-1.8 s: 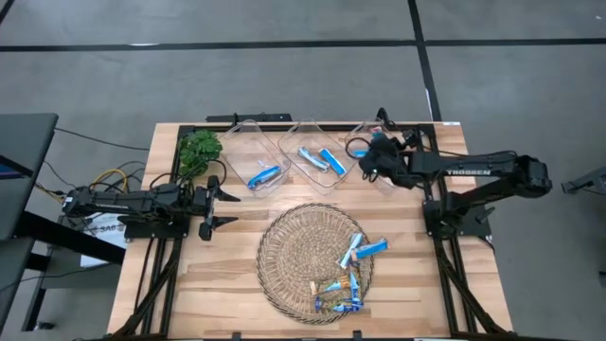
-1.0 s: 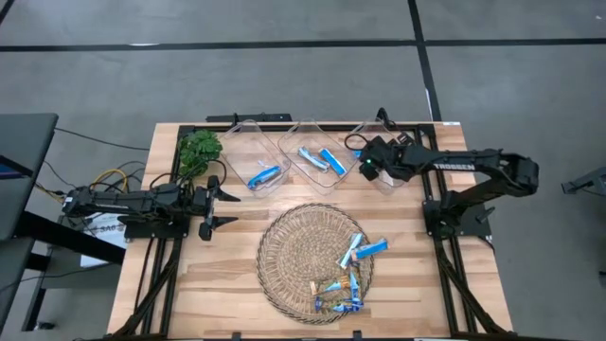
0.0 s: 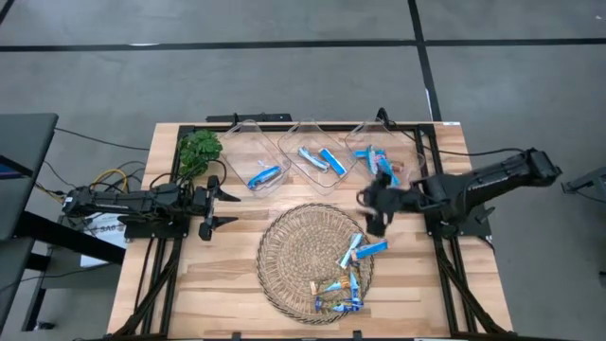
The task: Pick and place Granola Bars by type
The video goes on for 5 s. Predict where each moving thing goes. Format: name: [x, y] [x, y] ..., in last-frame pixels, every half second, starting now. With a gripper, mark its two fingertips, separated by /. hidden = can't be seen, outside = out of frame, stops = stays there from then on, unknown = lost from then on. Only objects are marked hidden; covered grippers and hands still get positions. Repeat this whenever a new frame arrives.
blue granola bar: [369, 249] [369, 249] [369, 249] [369, 250] [364, 238] [352, 209] [341, 179] [330, 158] [320, 151] [317, 154] [320, 167]
robot's right gripper: [355, 212]/[358, 195] [364, 249]/[362, 232] [379, 256]/[377, 240] [379, 252]/[377, 240] [376, 249]/[376, 245] [356, 234]/[357, 230] [339, 179]/[341, 175] [328, 156]/[331, 153] [324, 148]/[326, 145] [325, 158]/[327, 155] [327, 162]/[331, 155]

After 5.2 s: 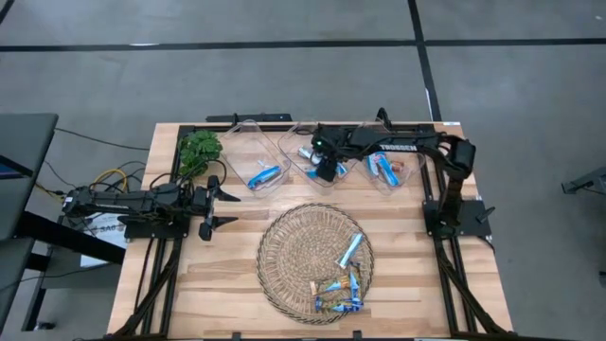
light blue granola bar: [350, 250] [350, 250] [350, 250] [350, 250] [350, 250] [350, 250] [350, 251] [334, 251] [307, 219] [297, 188] [307, 150]
robot's right gripper: [324, 162]/[330, 152] [314, 164]/[320, 152] [325, 207]/[328, 193] [347, 257]/[343, 243] [360, 253]/[354, 241] [359, 248]/[353, 239] [356, 245]/[353, 240] [345, 244]/[343, 239] [302, 219]/[303, 214] [298, 192]/[299, 187] [313, 148]/[316, 144]

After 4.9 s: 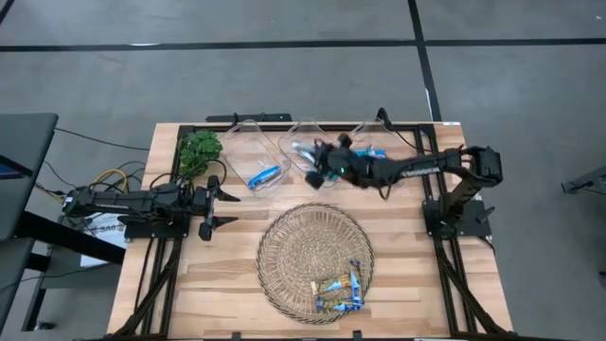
light blue granola bar: [305, 150] [313, 152] [315, 162] stops
blue and orange granola bar: [330, 285] [330, 285] [330, 285] [330, 285] [330, 285] [330, 285] [330, 285] [329, 285] [328, 285] [324, 284] [308, 277]
robot's right gripper: [309, 153]/[312, 150] [319, 154]/[322, 151] [325, 160]/[328, 156] [317, 168]/[324, 157] [303, 220]/[302, 204] [331, 276]/[325, 260] [342, 283]/[338, 268] [341, 288]/[337, 273] [339, 286]/[336, 274] [334, 286]/[332, 278] [318, 280]/[317, 274]

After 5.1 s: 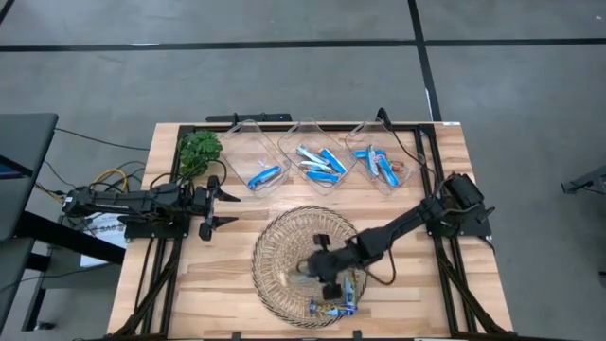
blue and orange granola bar: [305, 276] [296, 198] [301, 166] [314, 166] [319, 167] stops
robot's right gripper: [309, 276]/[308, 269] [282, 202]/[285, 196] [314, 159]/[319, 155] [325, 163]/[329, 159] [323, 165]/[331, 156] [299, 191]/[304, 177] [312, 263]/[307, 247] [346, 293]/[341, 277] [351, 289]/[361, 278] [345, 292]/[358, 286] [345, 290]/[356, 285]

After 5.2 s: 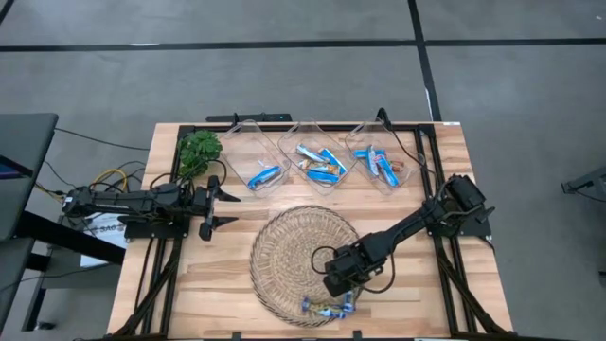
blue granola bar: [348, 289] [339, 273] [304, 247] [293, 225] [289, 209] [283, 202] [279, 203] [277, 203] [276, 201] [276, 198] [276, 189]
robot's left gripper: [241, 201]/[239, 218] [241, 202]/[239, 218] [241, 202]/[239, 218] [241, 201]/[239, 218] [236, 192]/[233, 209] [237, 180]/[237, 194] [263, 182]/[265, 198] [273, 186]/[273, 203] [275, 183]/[275, 199] [275, 186]/[275, 194] [275, 183]/[275, 184]
robot's right gripper: [345, 290]/[352, 286] [334, 282]/[336, 280] [298, 249]/[299, 246] [288, 219]/[289, 216] [286, 209]/[287, 206] [281, 202]/[282, 198] [277, 203]/[277, 199] [275, 203]/[275, 199] [274, 201]/[274, 196] [274, 199]/[274, 195] [274, 190]/[275, 186]

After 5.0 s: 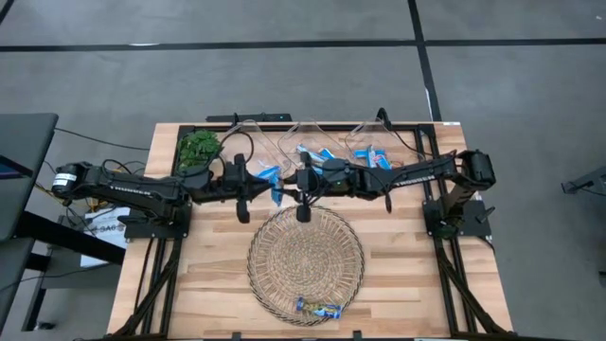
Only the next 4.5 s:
blue granola bar: [276, 189] [269, 178] [262, 167] [256, 158] stops
robot's left gripper: [275, 183]/[275, 184] [261, 156]/[261, 156] [248, 142]/[248, 142] [257, 157]/[257, 157] [255, 152]/[260, 158] [259, 150]/[266, 161] [258, 171]/[262, 184] [258, 179]/[261, 192] [256, 185]/[259, 198] [256, 187]/[259, 200]
robot's right gripper: [274, 190]/[275, 186] [281, 161]/[287, 150] [282, 160]/[289, 147] [282, 165]/[288, 153] [283, 170]/[289, 157] [286, 199]/[287, 185] [313, 251]/[312, 238] [328, 289]/[329, 275] [327, 314]/[327, 298] [324, 317]/[325, 302]

